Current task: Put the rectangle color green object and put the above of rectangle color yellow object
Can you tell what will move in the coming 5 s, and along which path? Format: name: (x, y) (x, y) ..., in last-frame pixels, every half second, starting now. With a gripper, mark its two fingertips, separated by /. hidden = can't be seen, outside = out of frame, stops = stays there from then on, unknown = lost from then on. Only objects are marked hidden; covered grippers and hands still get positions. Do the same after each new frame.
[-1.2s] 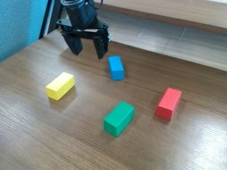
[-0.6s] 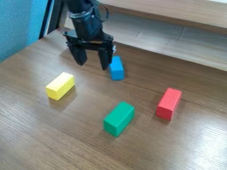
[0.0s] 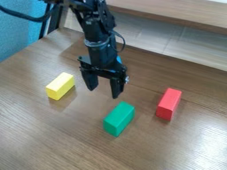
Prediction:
green rectangular block: (119, 119) (119, 119) (119, 119) (118, 119) (98, 105) (73, 87) (57, 76) stops
black robot gripper: (91, 90)/(115, 98) (97, 106)/(121, 117) (103, 113)/(127, 125) (105, 118)/(125, 128) (86, 106)/(104, 113) (61, 90)/(79, 94) (46, 80)/(64, 83) (45, 80)/(64, 82) (44, 80)/(64, 82) (45, 72)/(67, 73) (51, 58)/(76, 60)

